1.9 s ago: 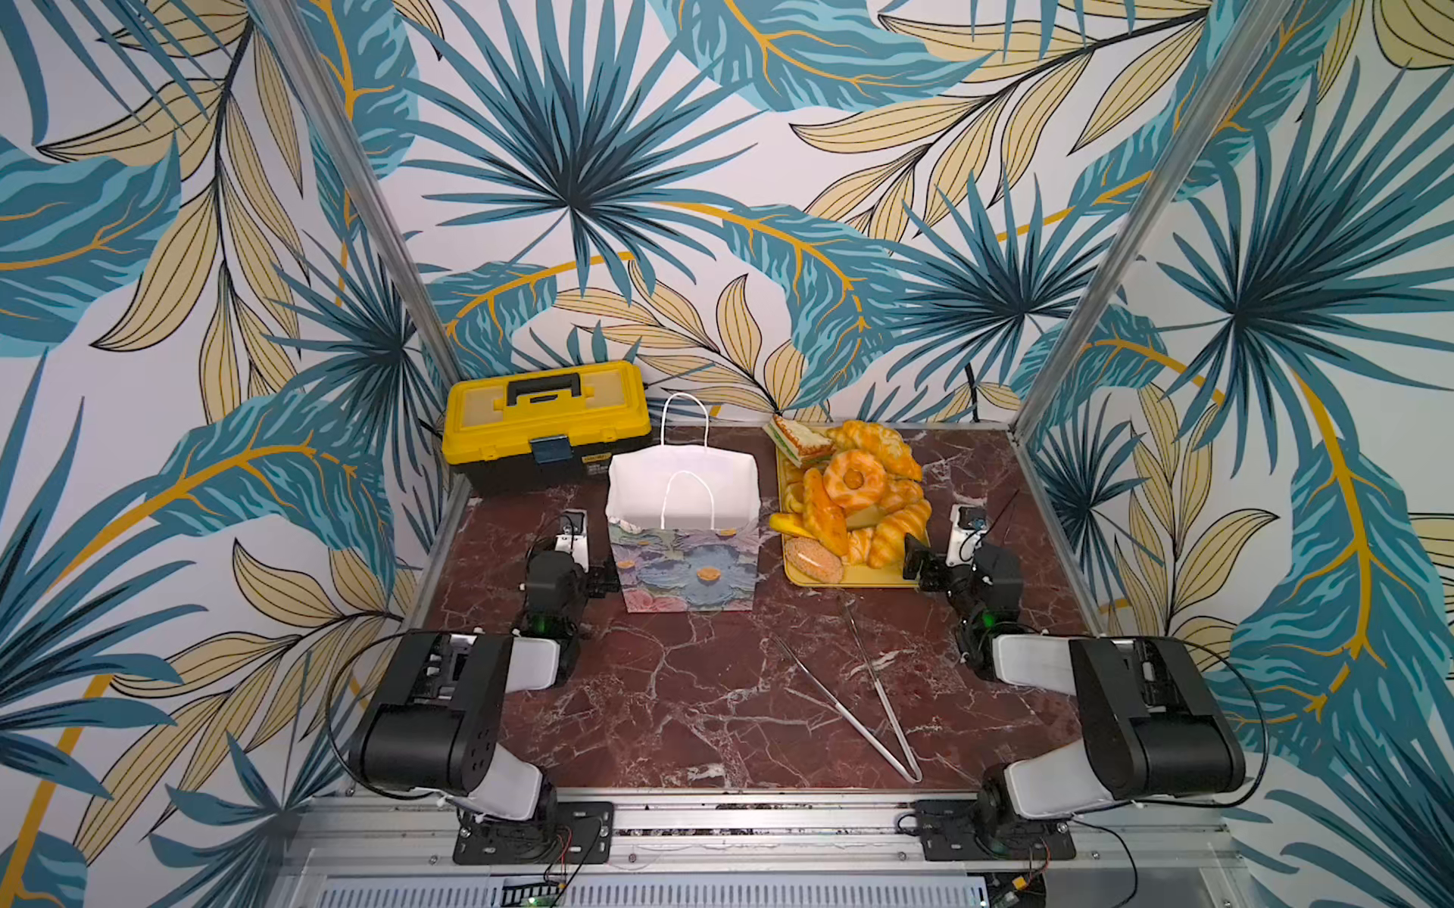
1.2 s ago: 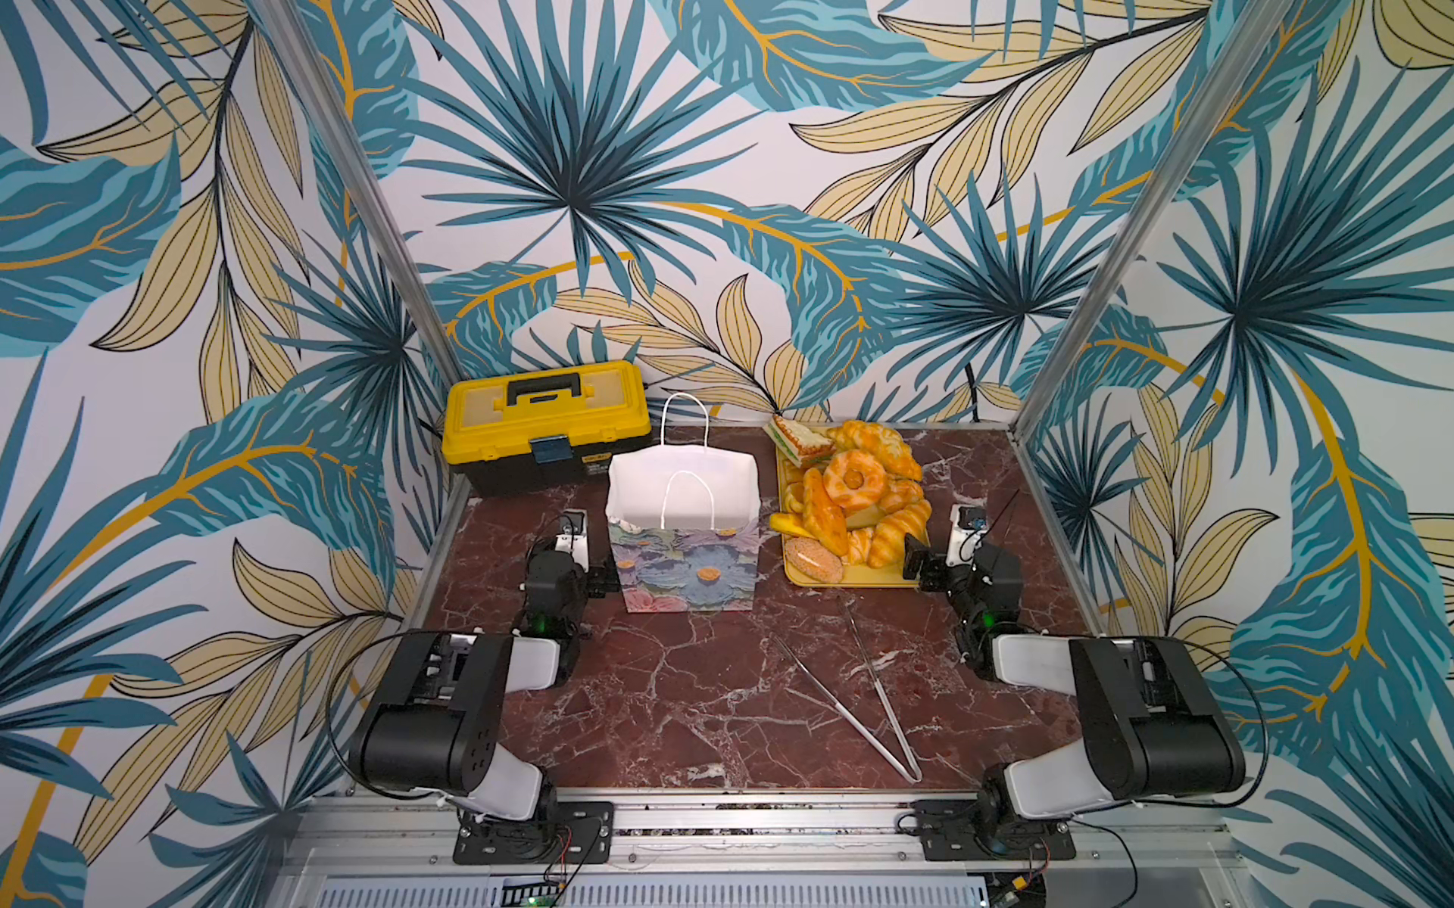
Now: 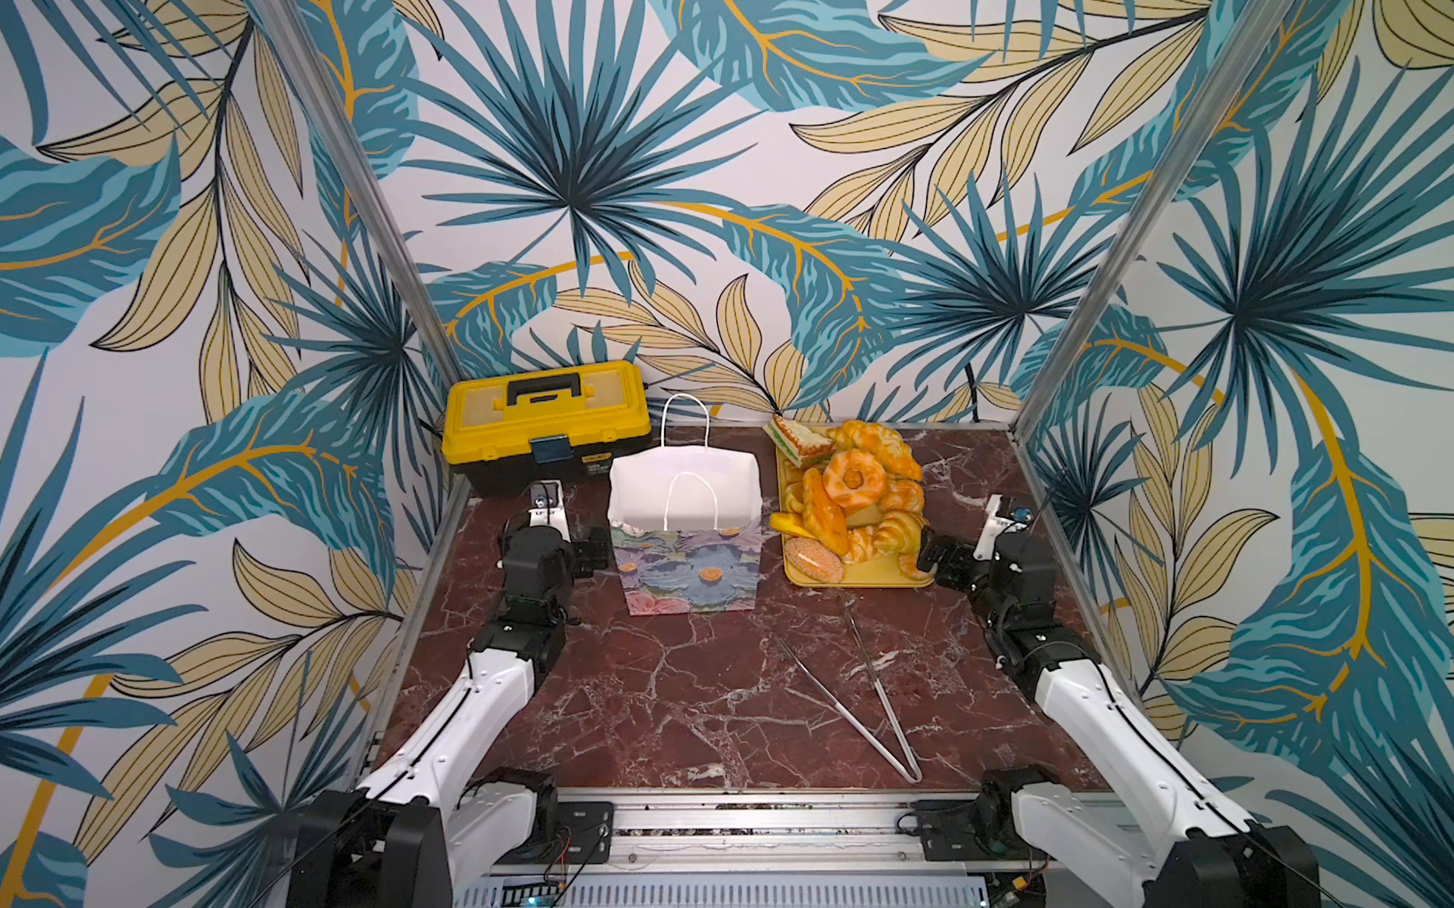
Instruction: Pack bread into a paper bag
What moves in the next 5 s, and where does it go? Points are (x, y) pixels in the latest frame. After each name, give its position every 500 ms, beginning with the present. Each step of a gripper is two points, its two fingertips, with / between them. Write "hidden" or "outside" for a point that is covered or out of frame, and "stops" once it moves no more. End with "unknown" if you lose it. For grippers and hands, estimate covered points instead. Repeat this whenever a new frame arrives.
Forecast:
robot's left gripper: (527, 522)/(591, 518) (497, 513)/(567, 499) (532, 450)/(596, 441) (557, 484)/(620, 481) (601, 492)/(648, 489) (605, 495)/(639, 493) (608, 492)/(629, 491) (612, 489)/(622, 489) stops
robot's right gripper: (927, 529)/(982, 543) (854, 587)/(909, 587) (841, 614)/(895, 605) (829, 632)/(882, 616) (834, 631)/(887, 613) (834, 632)/(888, 614) (835, 637)/(888, 619) (836, 637)/(889, 619) (839, 642)/(891, 625) (835, 642)/(872, 629) (848, 645)/(859, 641)

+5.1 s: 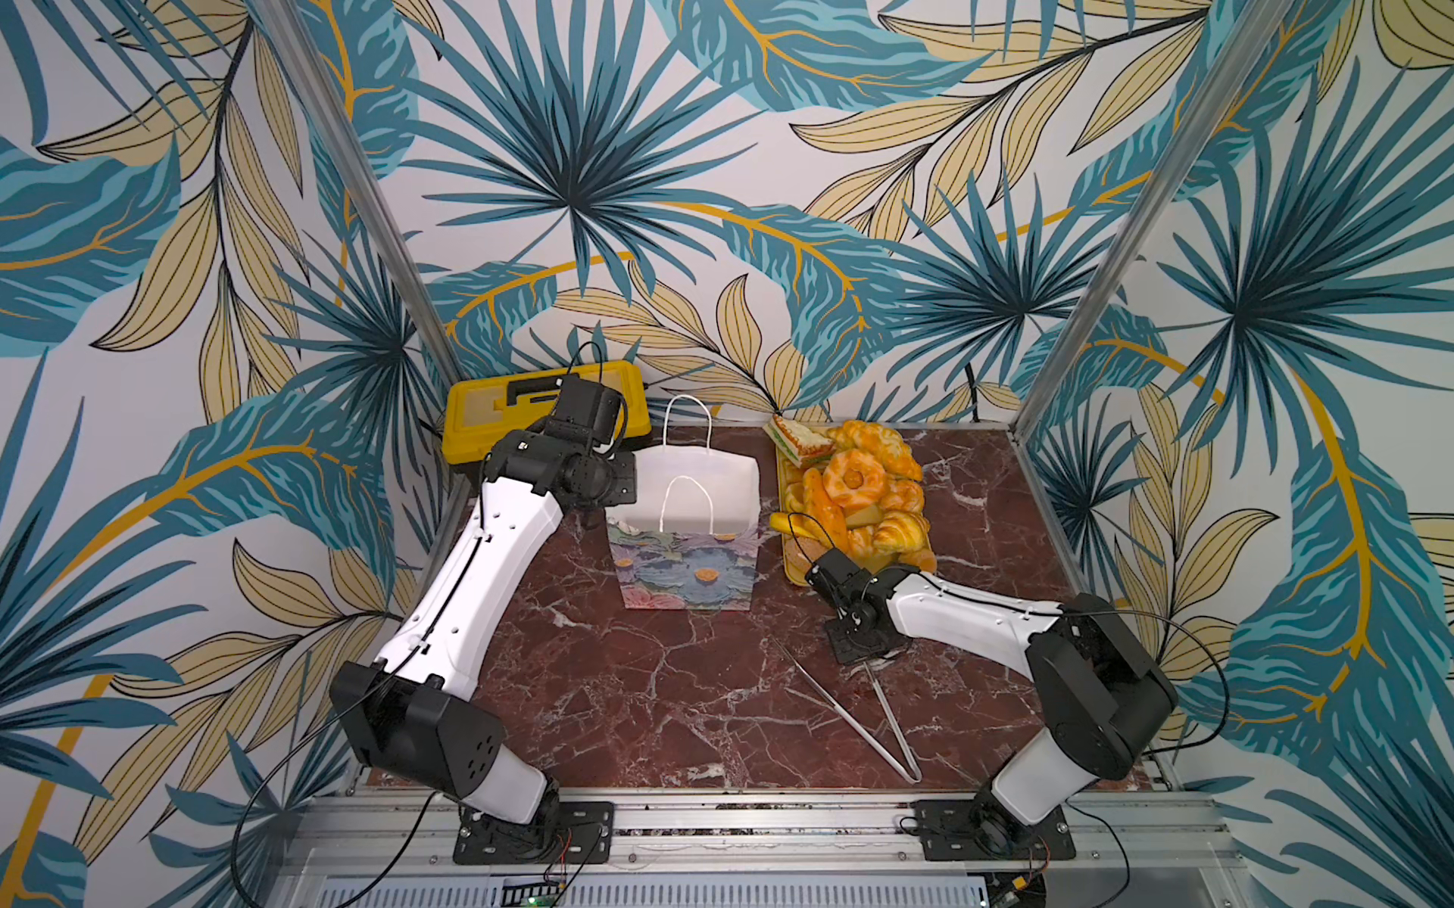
metal tongs: (859, 692) (866, 690) (870, 616) (862, 595) (857, 580) stops
robot's right gripper: (853, 645)/(858, 643) (871, 635)/(873, 635) (891, 561)/(893, 560) (898, 539)/(900, 539) (885, 550)/(887, 551) (867, 547)/(897, 552) (858, 559)/(916, 568) (827, 606)/(880, 607) (827, 599)/(881, 600) stops

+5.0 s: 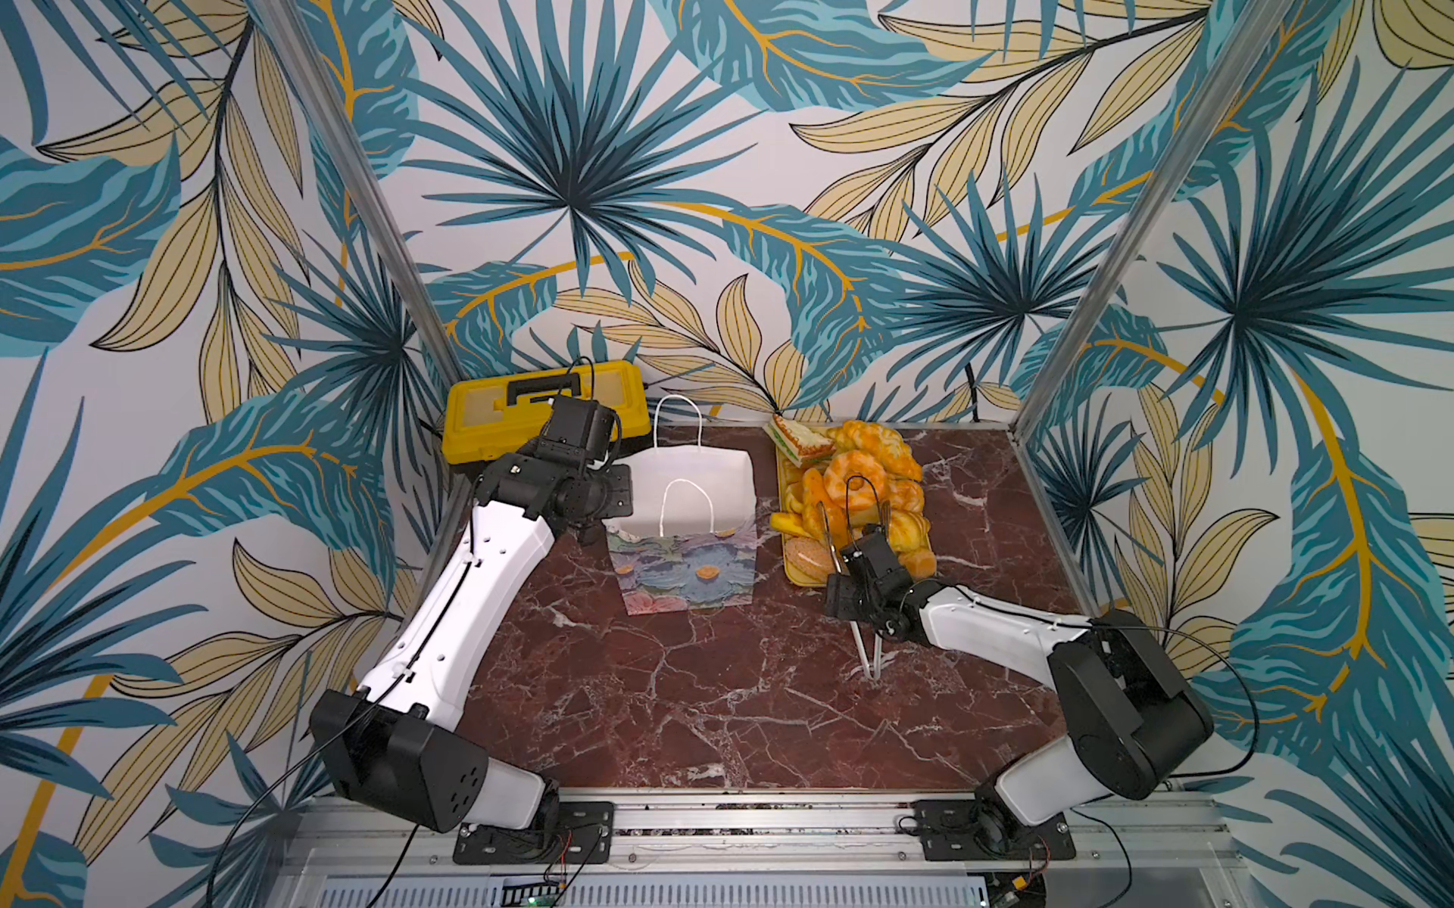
metal tongs: (852, 586) (872, 586) (857, 570) (875, 561) (877, 542) (877, 543) (880, 546) (887, 540) (870, 538) (852, 543) (853, 561)
ring-shaped bread: (854, 479) (854, 479) (854, 479) (854, 479) (854, 481) (856, 480) (863, 477) (861, 458) (812, 463) (762, 535) (772, 538)
robot's right gripper: (830, 589)/(875, 592) (846, 583)/(888, 586) (834, 573)/(876, 573) (850, 562)/(890, 573) (853, 541)/(886, 561) (846, 551)/(873, 569) (852, 559)/(863, 567) (863, 542)/(876, 549) (828, 549)/(842, 553) (815, 556)/(829, 558) (828, 578)/(847, 580)

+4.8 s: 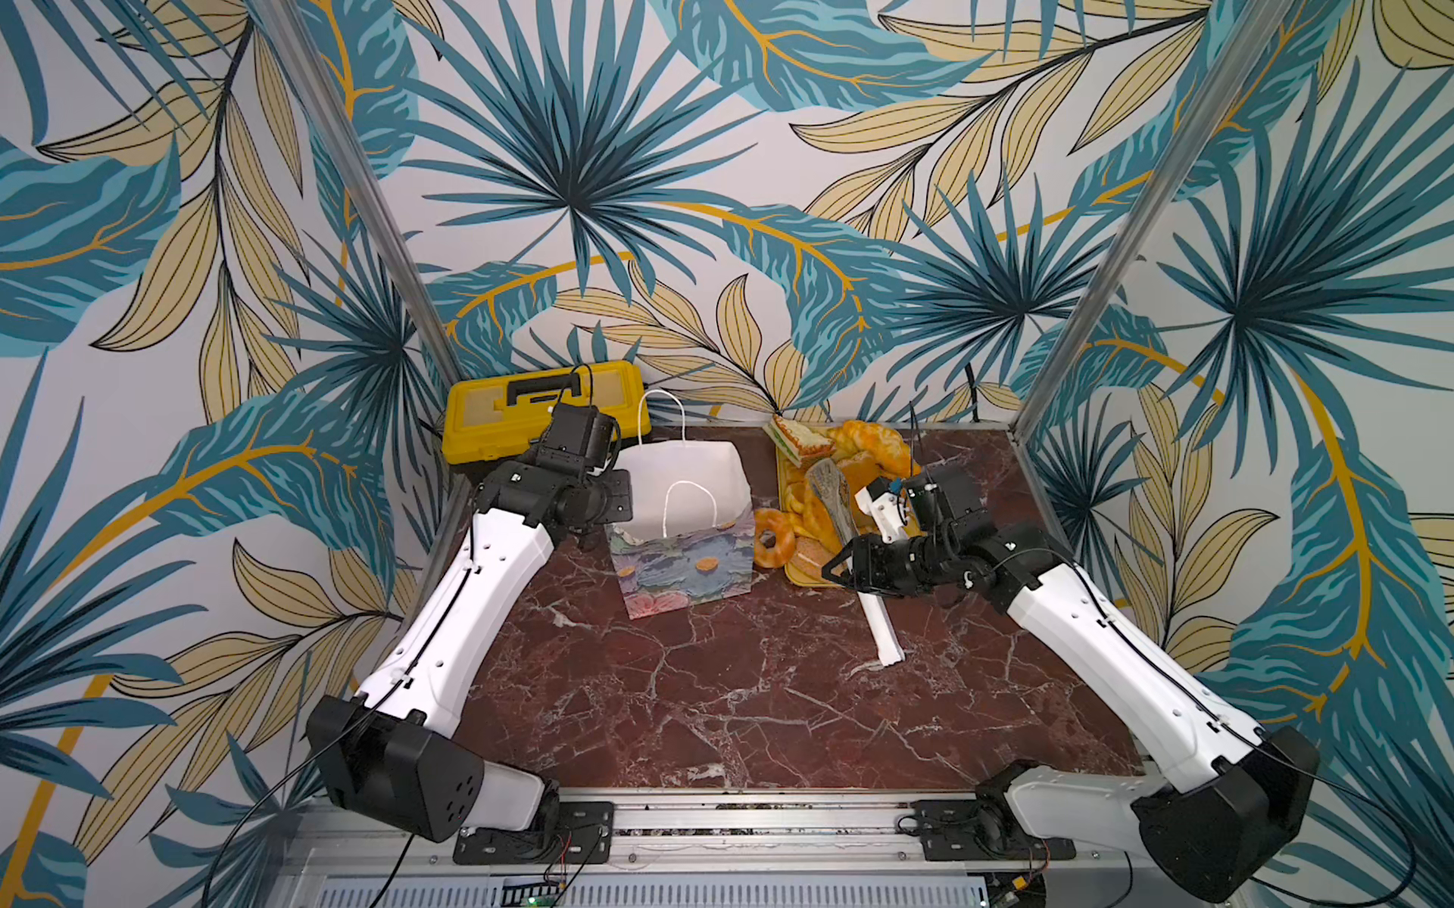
metal tongs: (854, 556) (851, 568) (847, 565) (844, 562) (845, 567) (845, 578) (841, 589) (843, 590) (842, 592) (843, 597) (861, 571)
robot's right gripper: (823, 572)/(839, 574) (829, 588)/(849, 589) (828, 578)/(855, 576) (824, 572)/(853, 569) (825, 583)/(856, 579) (828, 595)/(861, 589) (832, 599)/(861, 594) (833, 617)/(879, 608) (825, 607)/(865, 601) (834, 608)/(851, 606) (849, 587)/(868, 584)

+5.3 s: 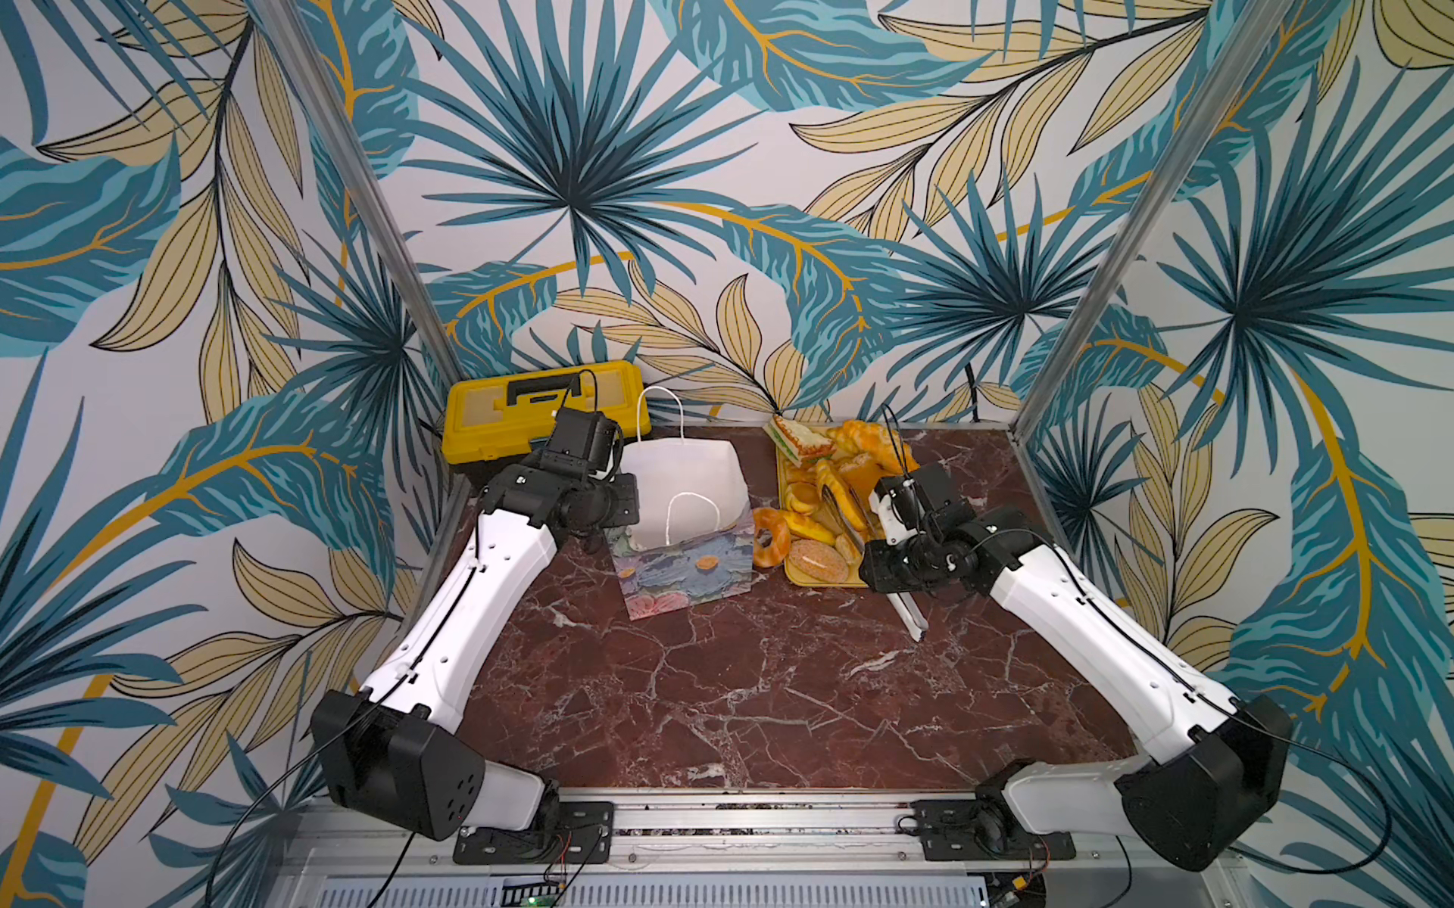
metal tongs: (872, 556) (856, 541) (826, 528) (808, 533) (794, 538) (788, 537) (783, 536) (802, 567) (827, 607) (858, 651) (881, 681)
long golden bread: (843, 499) (815, 473) (761, 450) (738, 454) (722, 461) (720, 461) (718, 461) hidden hidden hidden hidden
robot's right gripper: (860, 571)/(879, 569) (855, 538)/(874, 536) (817, 542)/(832, 536) (786, 552)/(801, 545) (777, 558)/(798, 547) (772, 559)/(796, 547) (768, 553)/(793, 541) (760, 551)/(789, 537) (767, 533)/(797, 518) (769, 583)/(798, 573) (824, 643)/(862, 644)

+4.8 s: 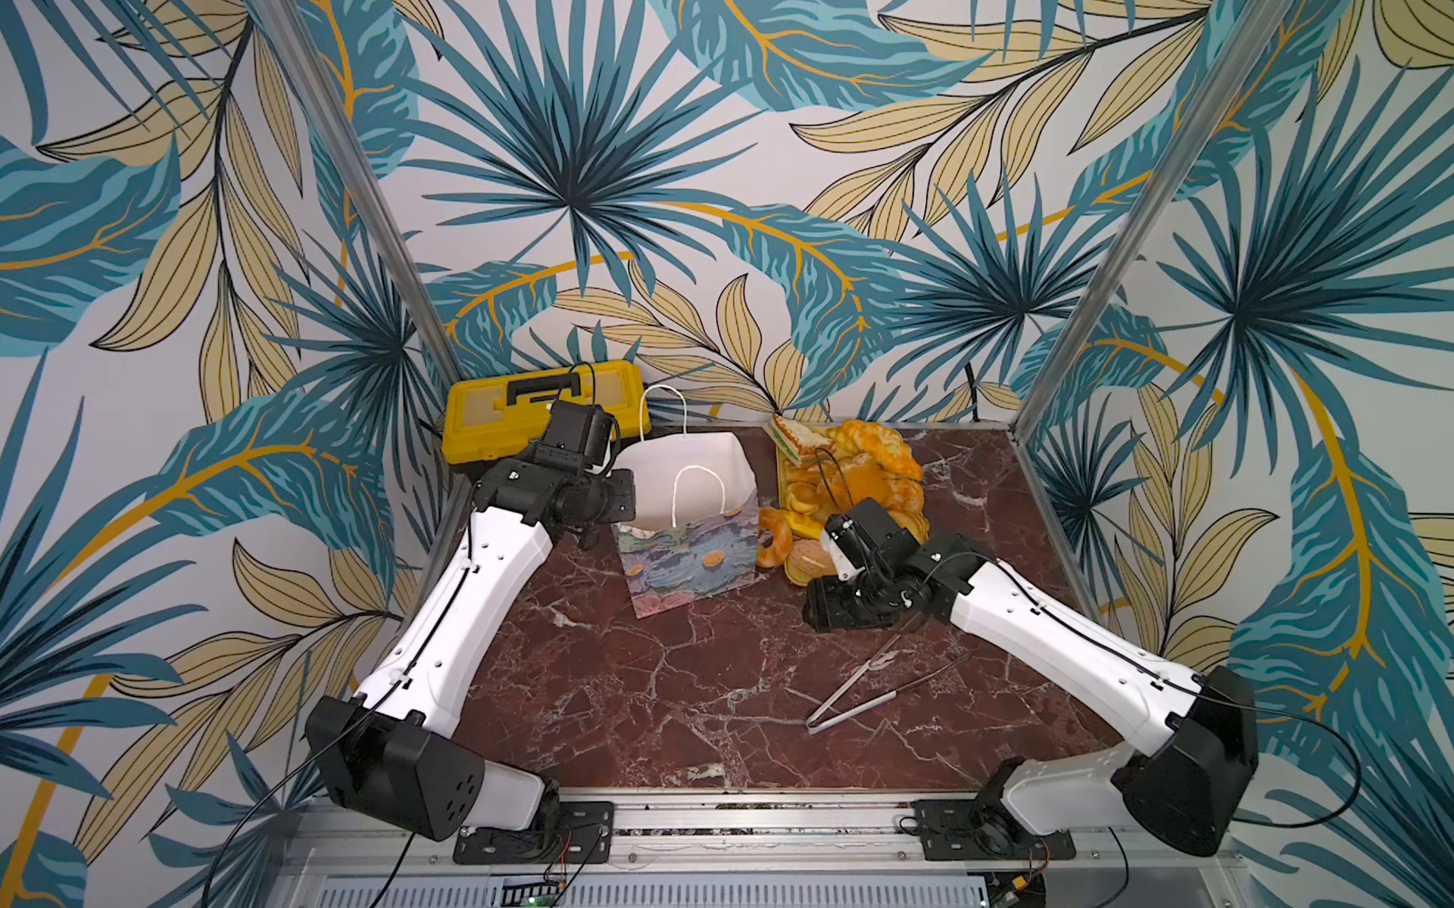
metal tongs: (881, 681) (881, 681) (881, 682) (878, 680) (876, 652) (881, 615) stops
robot's left gripper: (612, 499)/(620, 498) (601, 490)/(624, 489) (588, 476)/(617, 475) (579, 463)/(647, 464) stops
robot's right gripper: (802, 614)/(838, 610) (829, 652)/(870, 659) (830, 667)/(871, 683) (816, 664)/(842, 685) (843, 675)/(846, 678) (845, 614)/(849, 614) (874, 633)/(878, 632) (867, 638)/(870, 637) (854, 636)/(873, 632) (854, 610)/(902, 603) (847, 620)/(903, 613)

